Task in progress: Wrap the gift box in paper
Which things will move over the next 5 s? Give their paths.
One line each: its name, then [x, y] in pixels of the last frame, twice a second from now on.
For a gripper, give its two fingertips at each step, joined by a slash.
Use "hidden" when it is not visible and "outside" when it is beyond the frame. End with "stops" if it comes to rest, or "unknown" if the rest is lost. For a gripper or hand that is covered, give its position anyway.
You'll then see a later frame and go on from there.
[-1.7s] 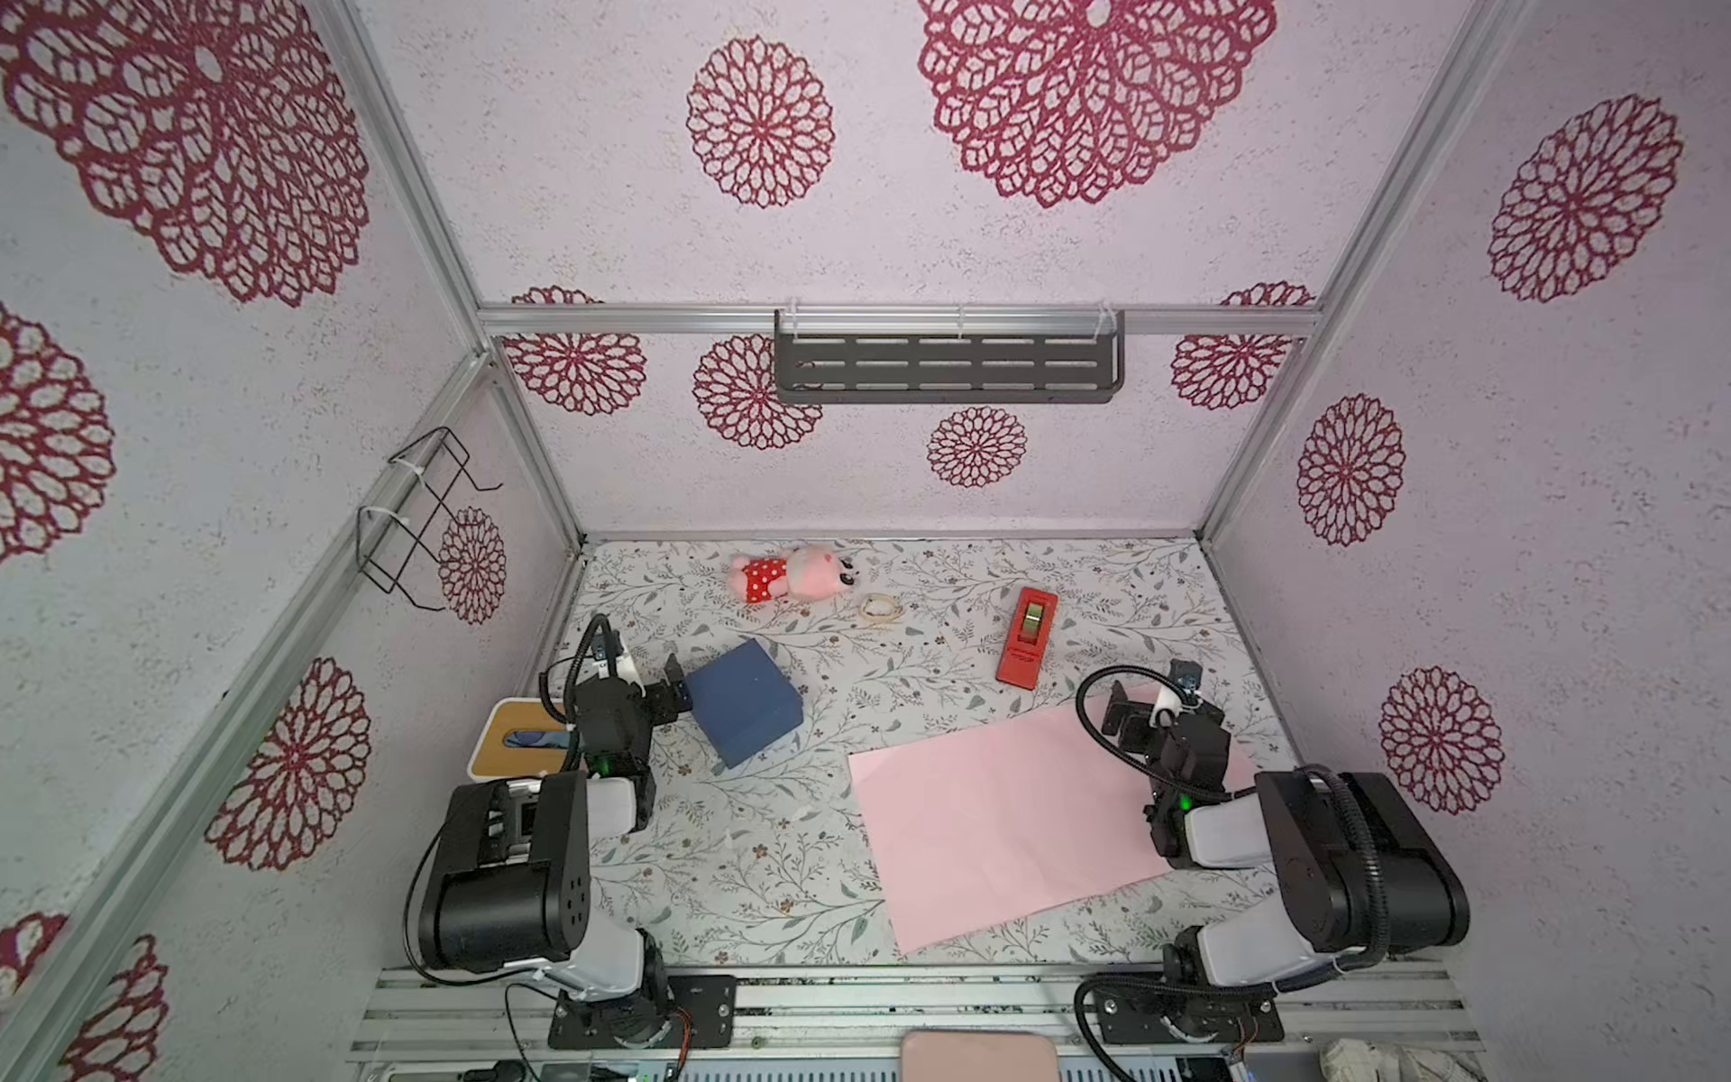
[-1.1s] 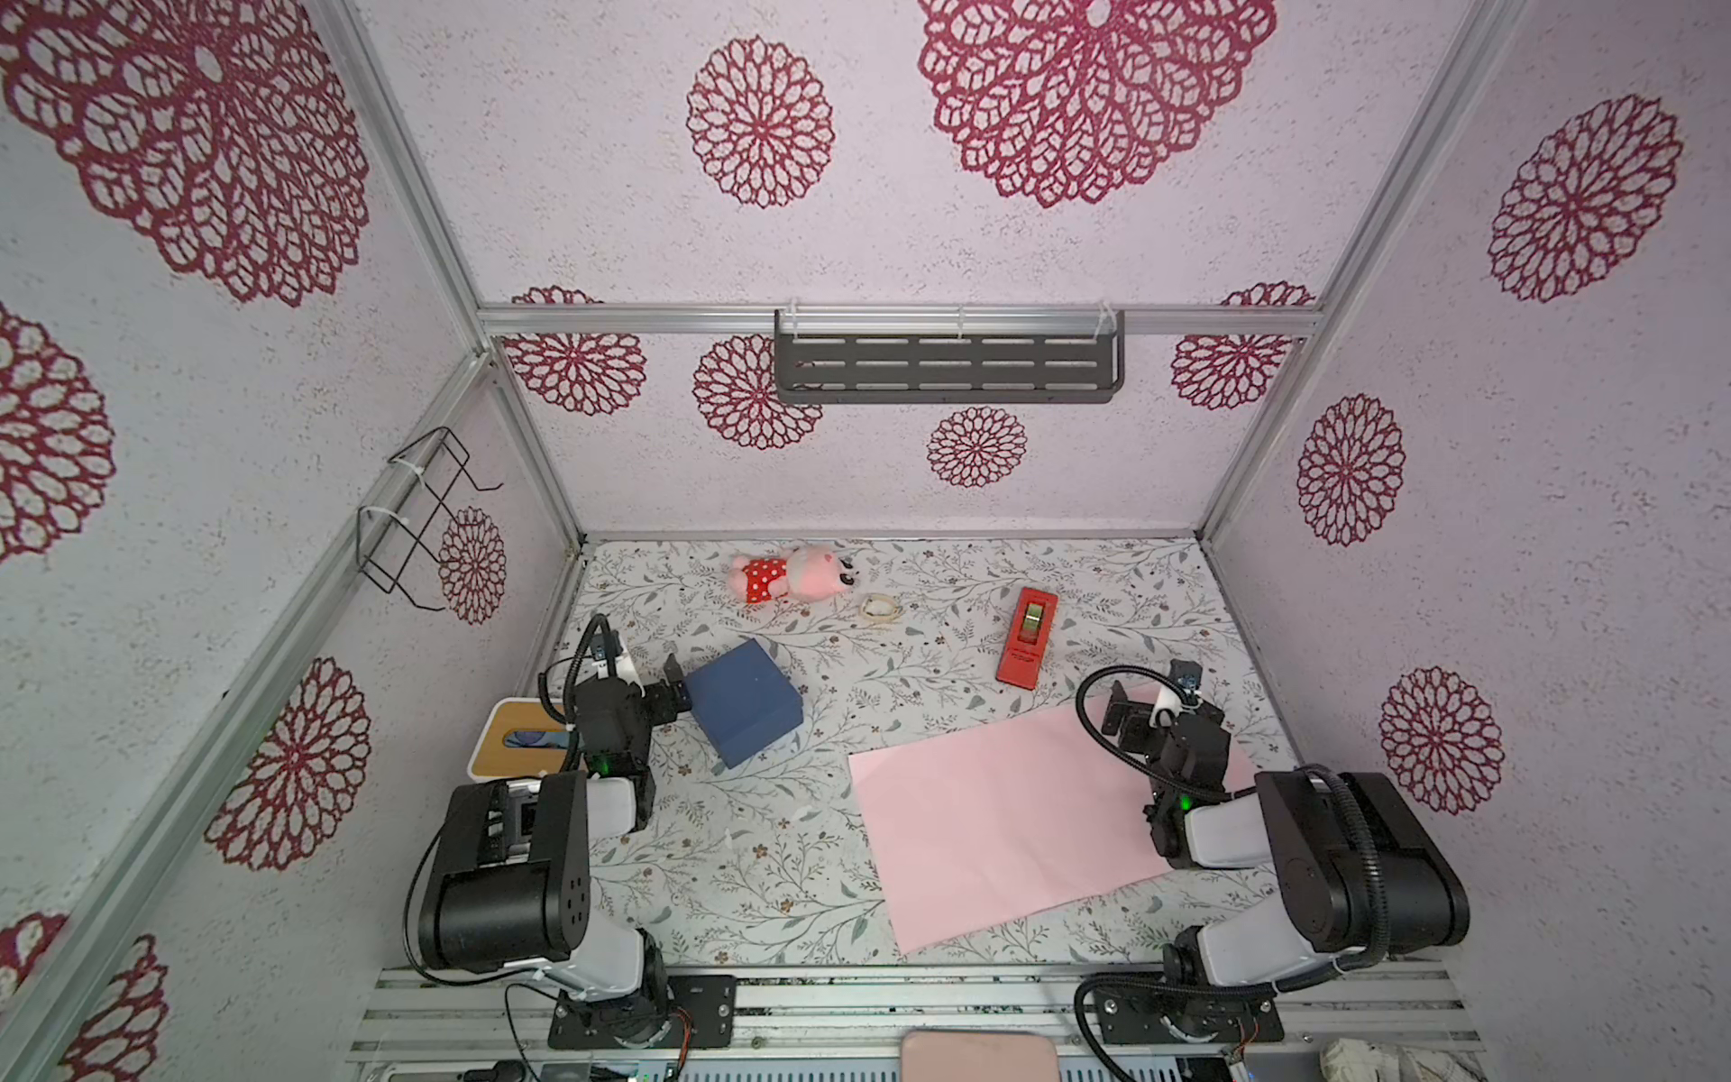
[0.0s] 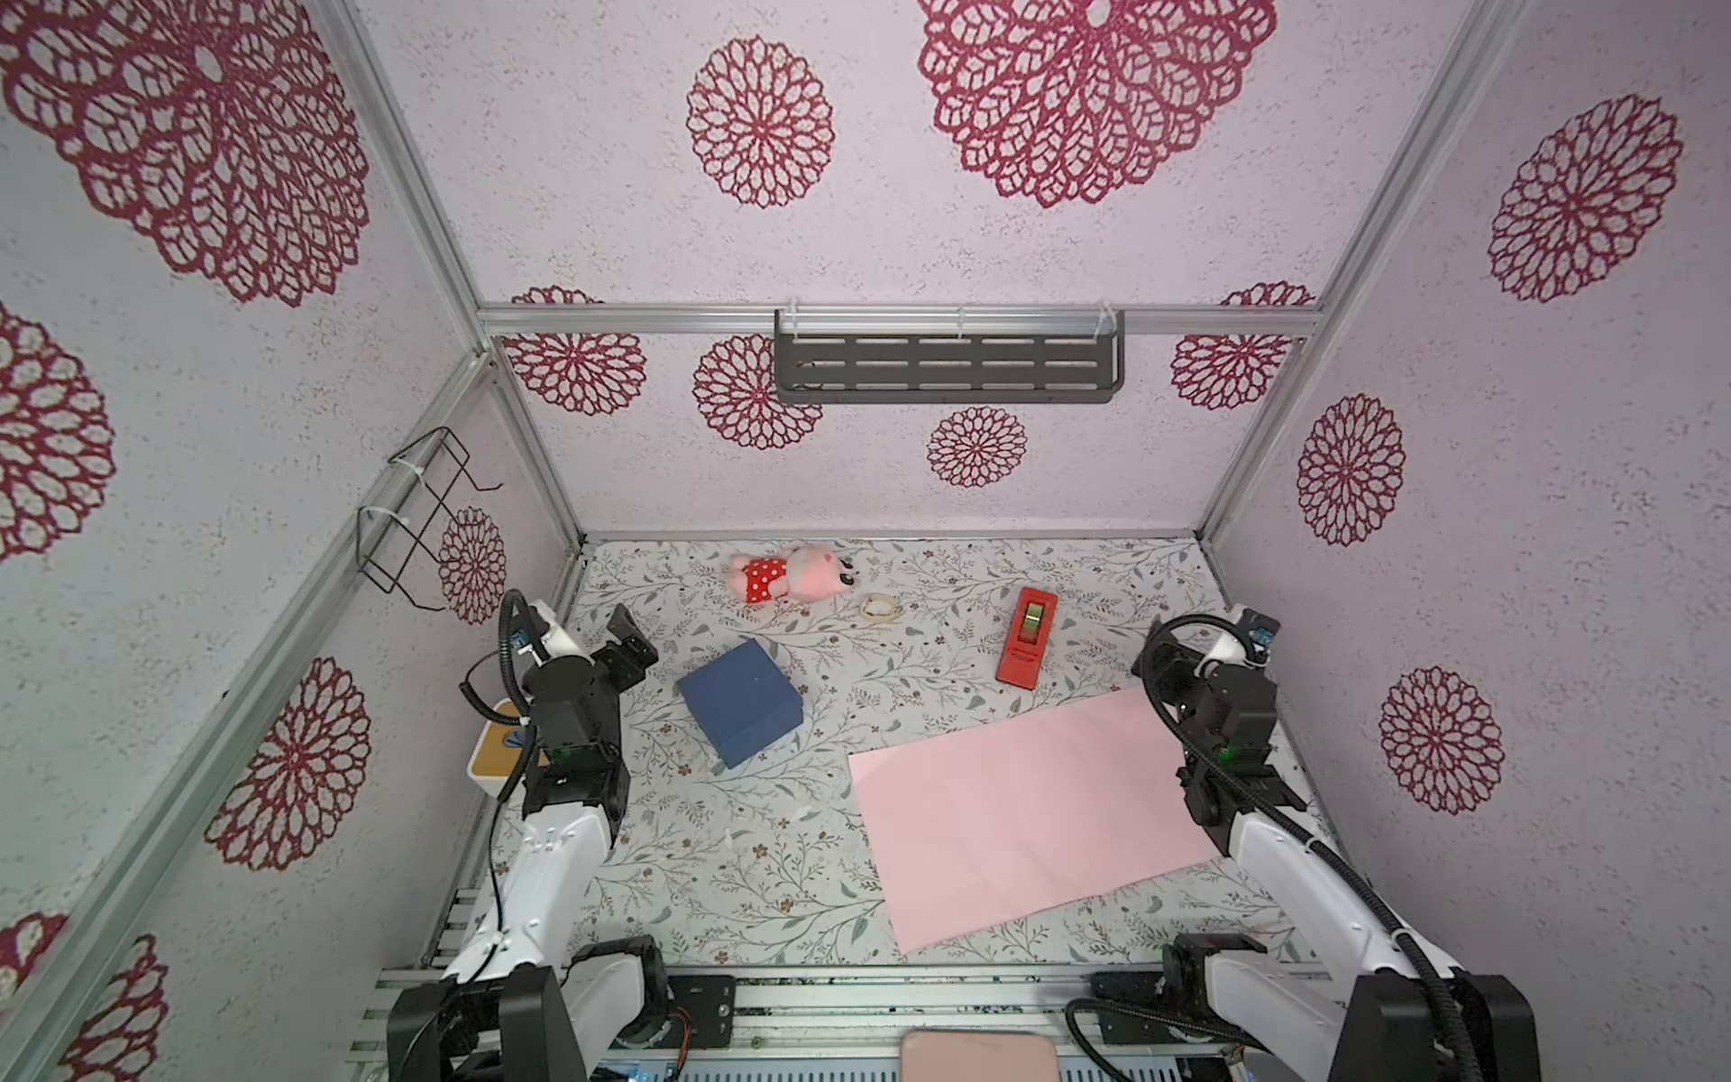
pink and purple wrapping paper: [1044, 806] [1044, 806] [1044, 806] [1044, 806] [1044, 806] [1026, 801] [1001, 789] [979, 774] [973, 782] [949, 789] [944, 790]
robot's left gripper: [562, 645]/[623, 609] [806, 714]/[861, 711] [833, 766]/[882, 772] [849, 760]/[882, 765] [872, 754]/[877, 755] [855, 725]/[857, 726] [815, 698]/[817, 700] [841, 695]/[843, 697] [825, 712]/[827, 714] [808, 717]/[809, 718] [735, 670]/[800, 686]
robot's right gripper: [1154, 626]/[1217, 653] [1025, 734]/[1084, 740] [1041, 770]/[1092, 779] [1038, 779]/[1088, 788] [1037, 777]/[1088, 786] [1034, 744]/[1087, 752] [1050, 717]/[1110, 726] [1111, 693]/[1171, 724] [1113, 749]/[1174, 782] [1089, 774]/[1146, 807] [1079, 705]/[1140, 728]

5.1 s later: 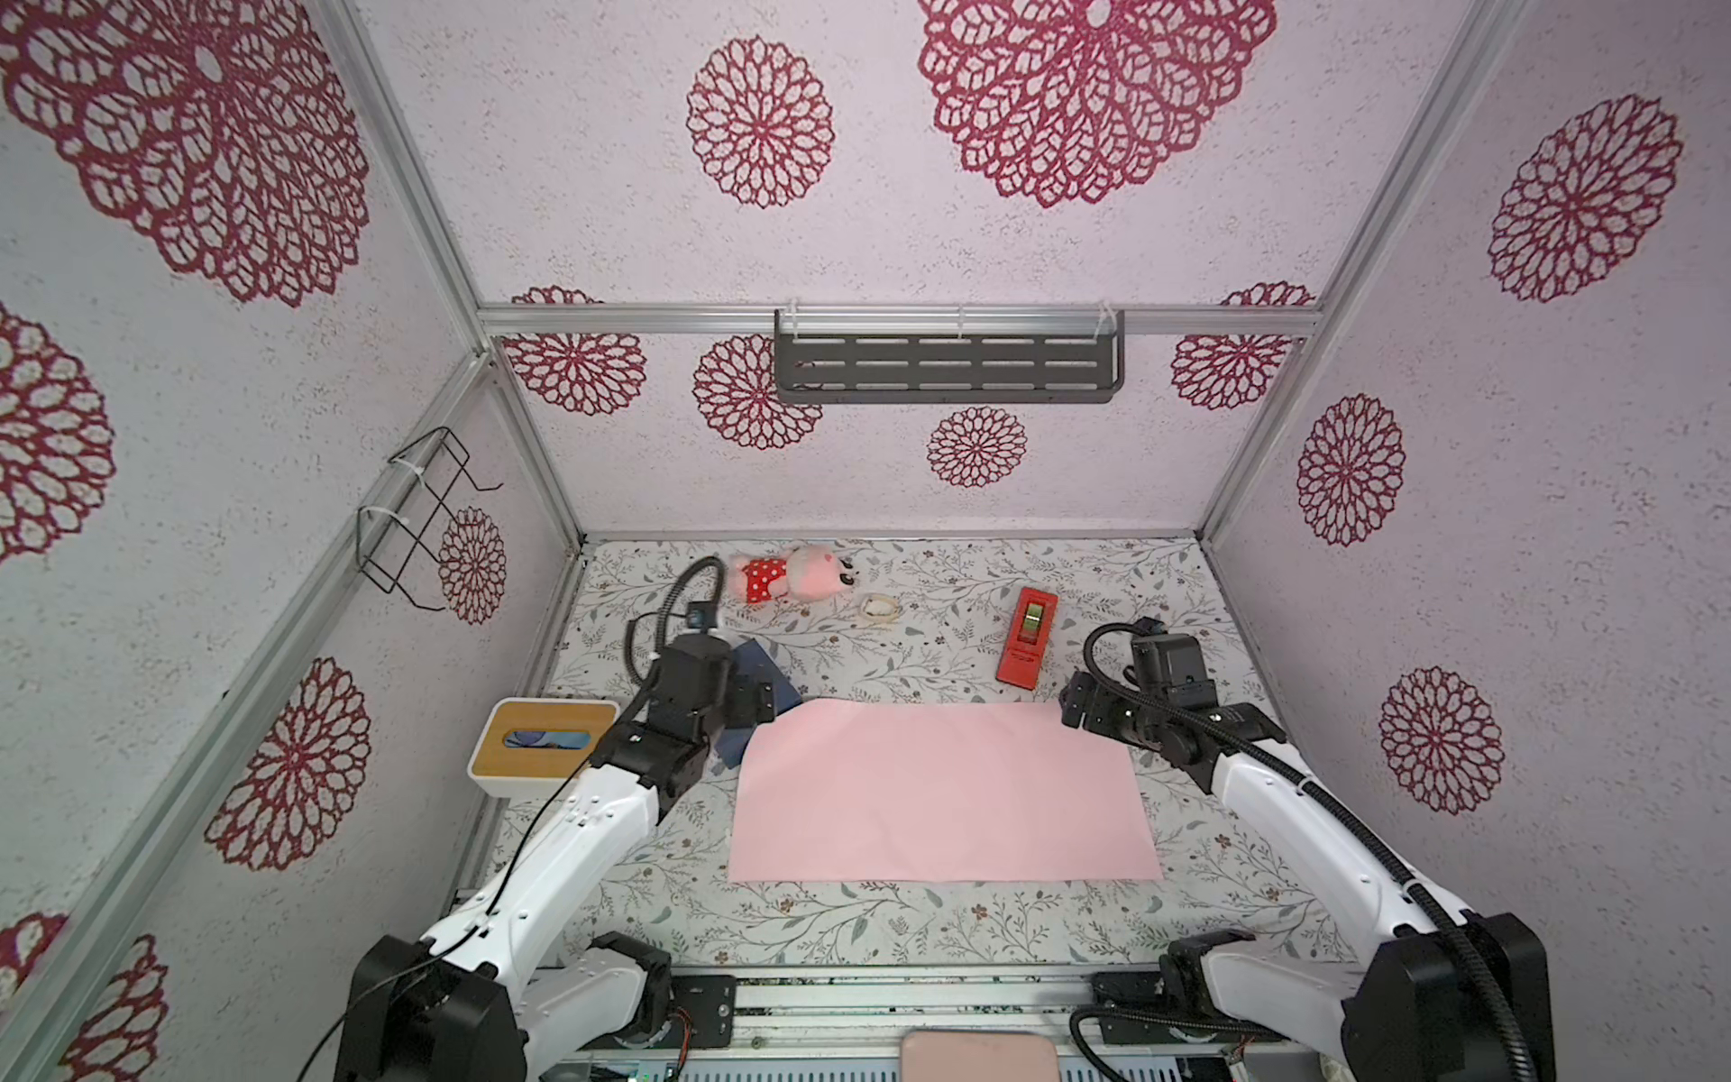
dark blue gift box: [738, 701] [738, 701] [774, 675] [795, 660] [795, 660] [798, 654] [819, 647] [890, 692] [928, 762] stops
robot's left gripper: [693, 676]/[766, 673] [693, 743]/[736, 699] [738, 659]/[777, 628] [734, 629]/[776, 599] [736, 661]/[780, 632] [760, 676]/[799, 652] [779, 658]/[817, 636] [849, 703]/[896, 690] [887, 787]/[940, 785] [894, 781]/[947, 779] [893, 775]/[947, 773]
robot's right gripper: [1065, 696]/[1127, 716] [1043, 706]/[1103, 721] [1040, 700]/[1099, 716] [959, 673]/[1015, 681] [828, 651]/[875, 666] [807, 649]/[843, 665] [824, 632]/[856, 645] [897, 677]/[932, 689] [937, 785]/[977, 793] [944, 780]/[985, 788] [942, 773]/[984, 779]

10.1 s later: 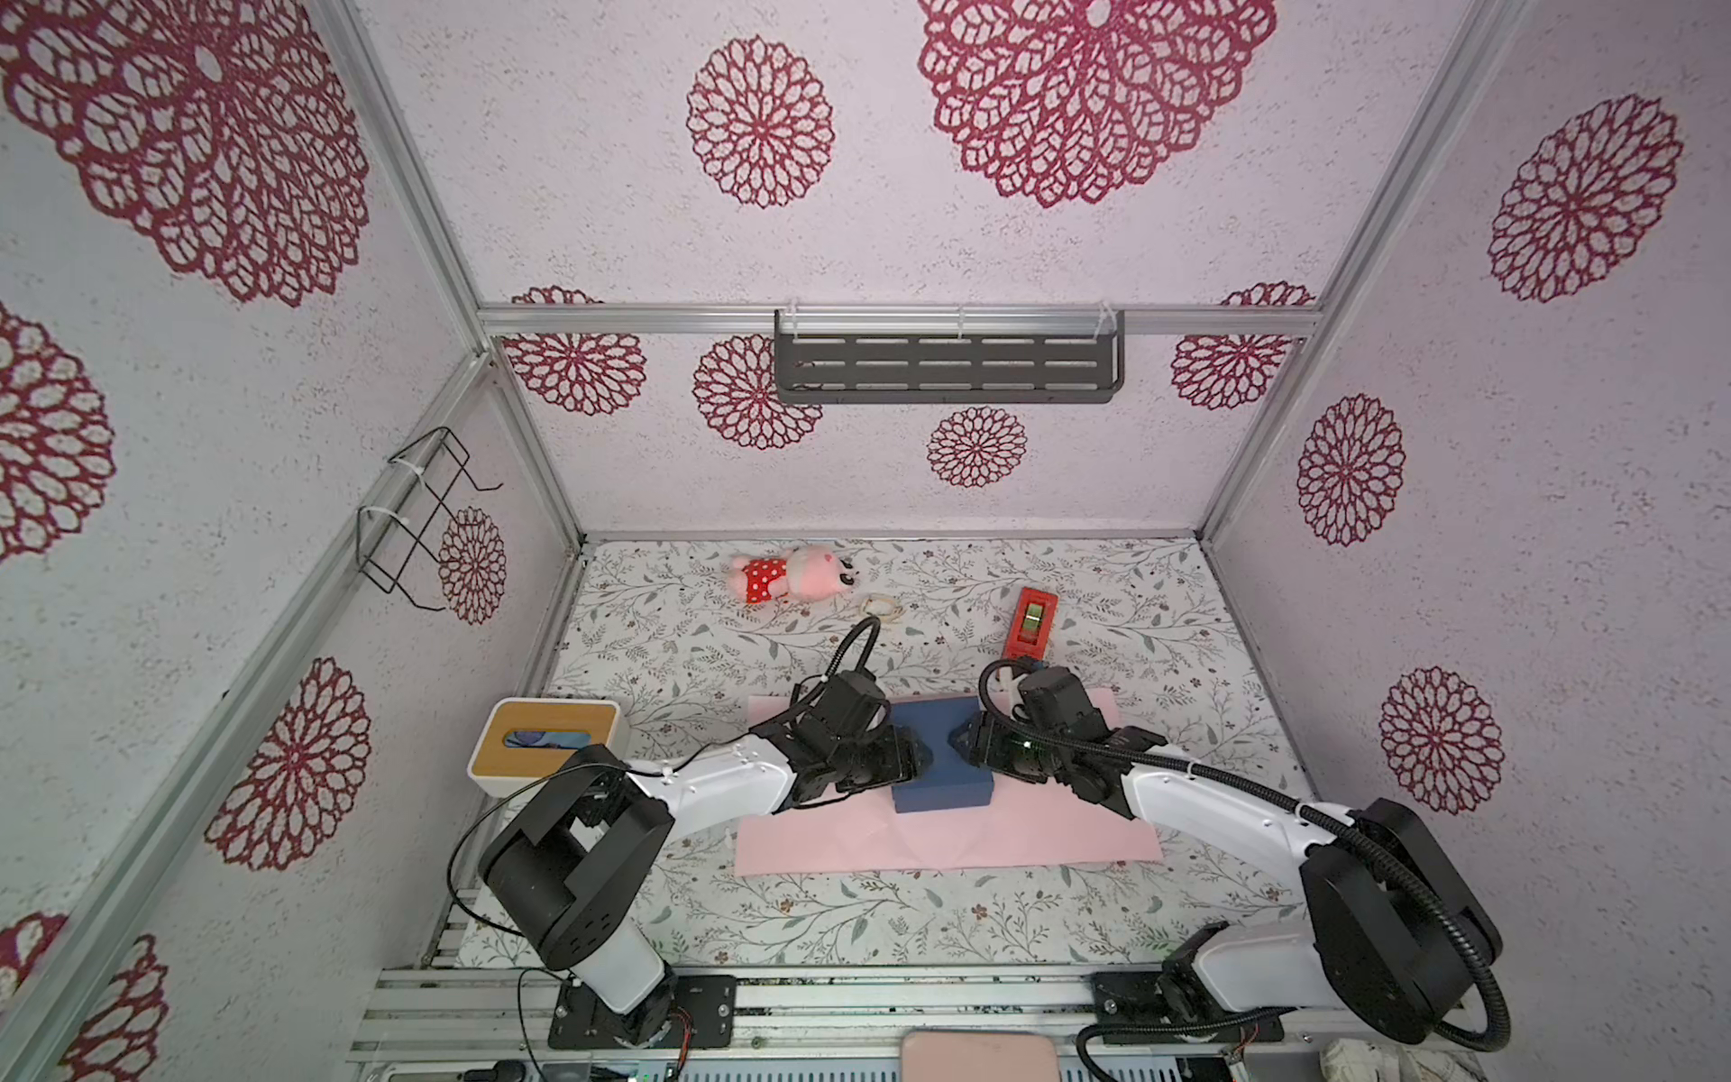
robot's left gripper: [894, 768]/[933, 758] [894, 769]/[934, 759] [892, 769]/[936, 758] [893, 765]/[943, 753] [828, 755]/[878, 738] [813, 747]/[862, 728] [820, 736]/[869, 721] stops
robot's right gripper: [949, 738]/[983, 750] [950, 742]/[985, 754] [948, 743]/[983, 754] [951, 741]/[996, 755] [1029, 708]/[1090, 727] [1103, 772]/[1171, 807] [1097, 801]/[1155, 843] [1074, 767]/[1114, 798] [1060, 751]/[1099, 771] [1077, 758]/[1104, 779] [1107, 784]/[1112, 788]

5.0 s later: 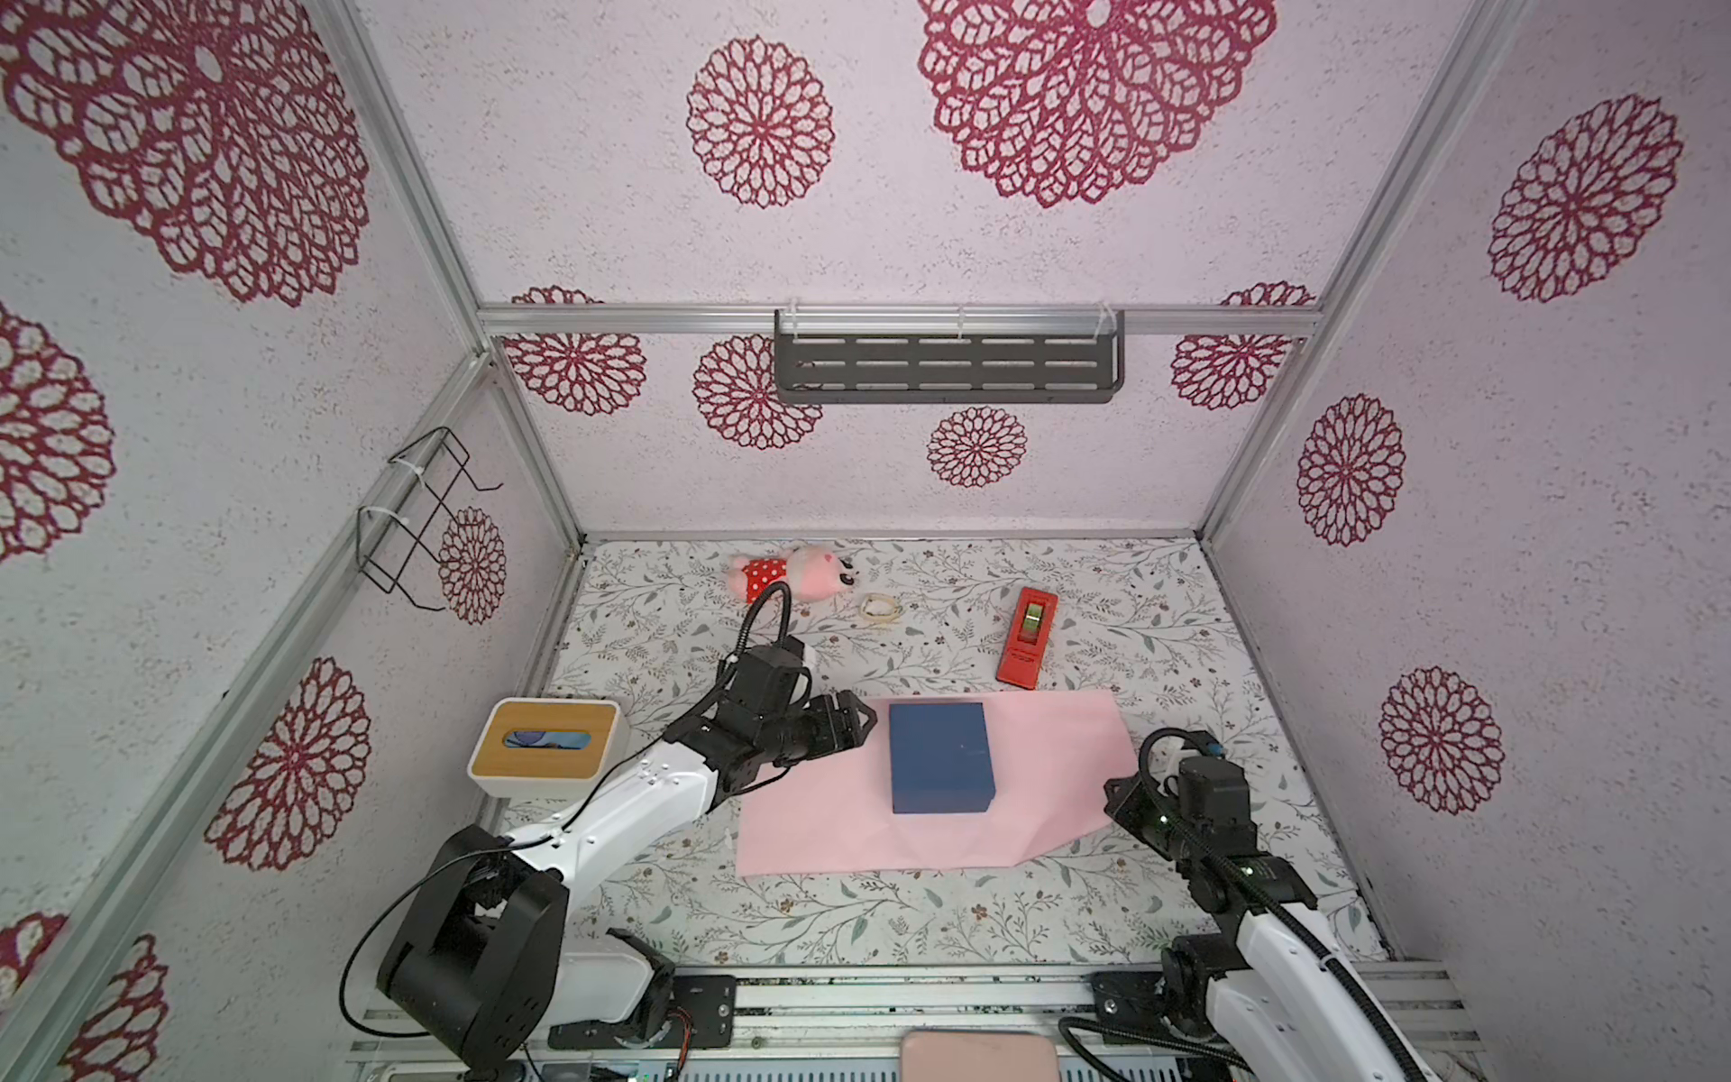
pink and purple wrapping paper: [936, 779] [927, 779] [915, 779] [904, 778] [900, 776] [898, 776] [896, 776] [892, 776] [884, 776] stops
robot's left gripper: [830, 734]/[876, 719] [851, 717]/[898, 704] [894, 713]/[941, 699] [949, 702]/[993, 684] [957, 706]/[986, 694] [963, 710]/[975, 705] [966, 709]/[968, 708] [951, 722]/[953, 721] [923, 714]/[925, 714] [909, 718]/[911, 718] [901, 720]/[903, 720]
robot's right gripper: [1107, 784]/[1112, 788] [1090, 769]/[1093, 770] [1038, 763]/[1041, 763] [1005, 776]/[1008, 776] [991, 781]/[995, 780] [984, 786]/[988, 785] [975, 788]/[991, 784] [972, 762]/[1021, 746] [991, 734]/[1052, 742] [971, 744]/[1030, 755] [957, 738]/[1015, 748]

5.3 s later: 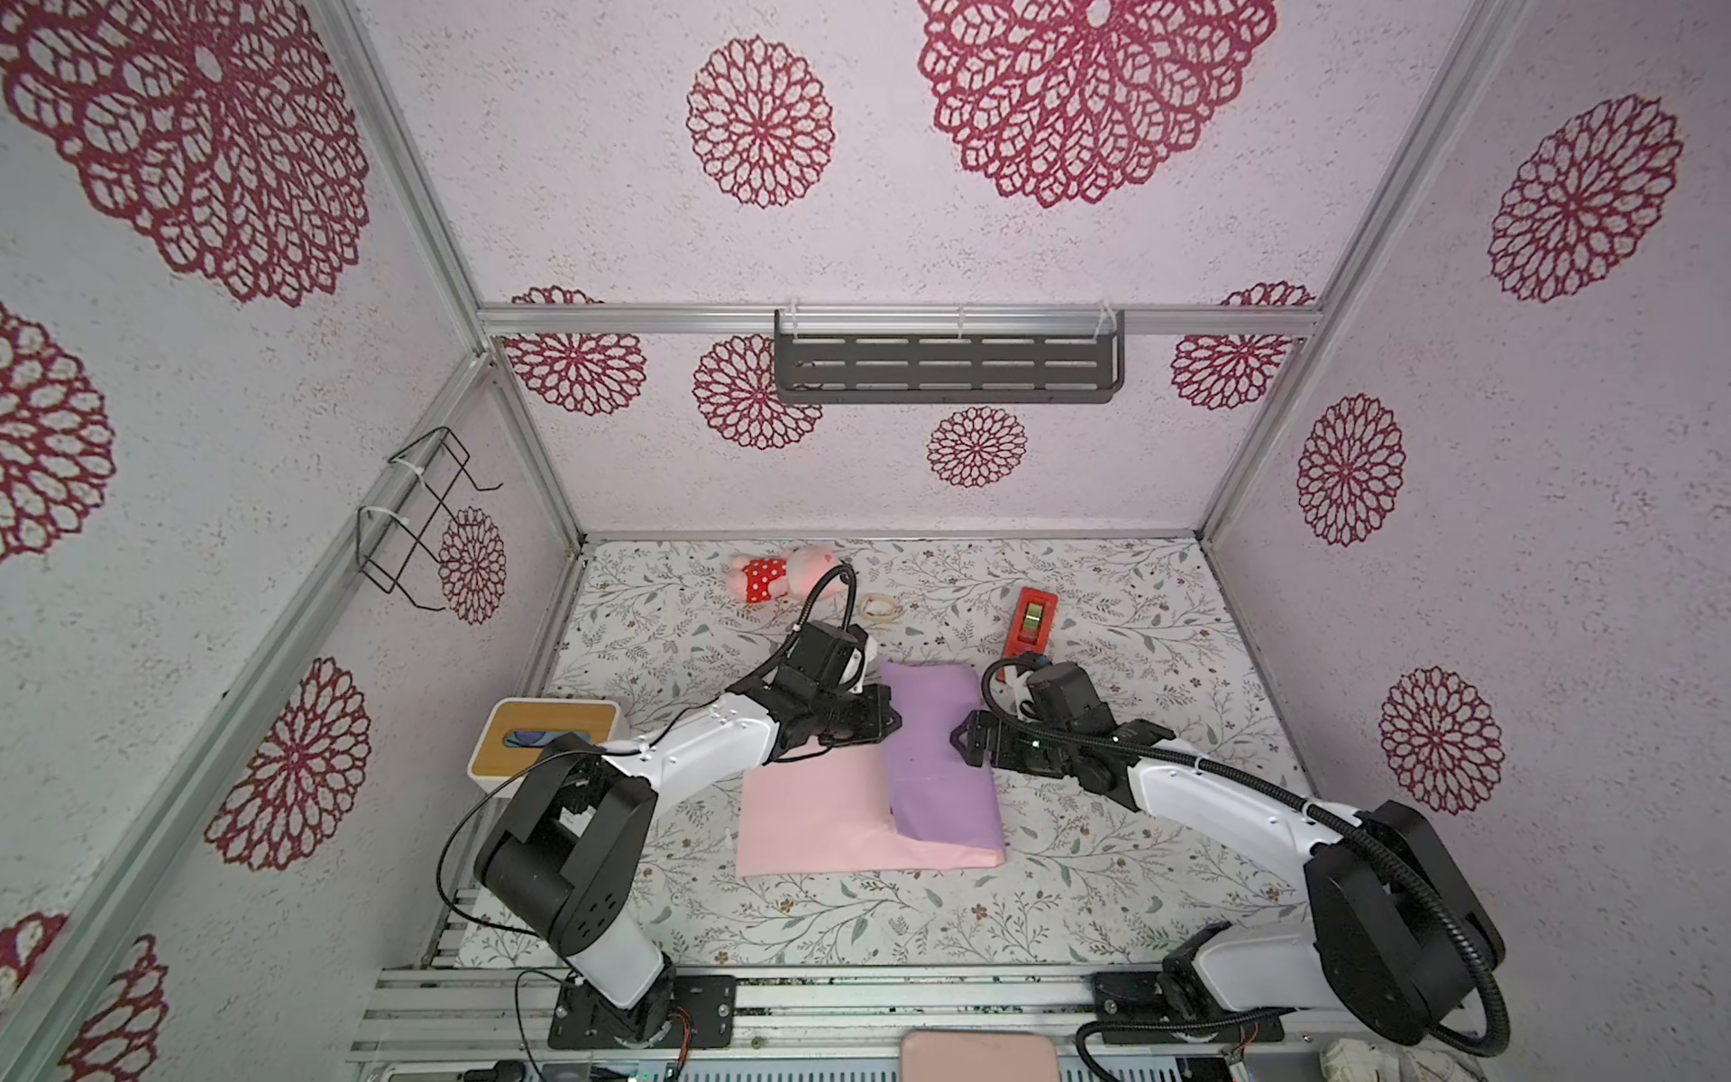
robot's left gripper: [897, 722]/[899, 721] [878, 728]/[900, 724] [882, 761]/[921, 752] [882, 760]/[909, 755] [886, 751]/[901, 748] [888, 745]/[898, 744] [892, 741]/[900, 739] [887, 742]/[903, 739] [823, 736]/[871, 724] [724, 821]/[778, 790] [734, 858]/[784, 824]

